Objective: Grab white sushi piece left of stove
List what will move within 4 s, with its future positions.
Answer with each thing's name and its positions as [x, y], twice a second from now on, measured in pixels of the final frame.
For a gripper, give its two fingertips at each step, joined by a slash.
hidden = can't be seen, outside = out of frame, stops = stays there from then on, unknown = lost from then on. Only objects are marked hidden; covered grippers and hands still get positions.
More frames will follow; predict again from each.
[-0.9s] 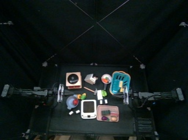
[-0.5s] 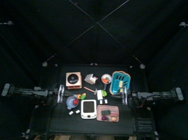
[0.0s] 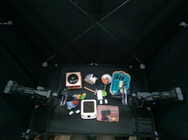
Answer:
robot's left gripper: [75, 100]/[75, 100] [76, 103]/[76, 103] [75, 97]/[75, 97] [73, 100]/[73, 100] [72, 107]/[72, 107] [71, 110]/[73, 116] [70, 111]/[72, 116] [71, 112]/[73, 117] [71, 112]/[73, 116]

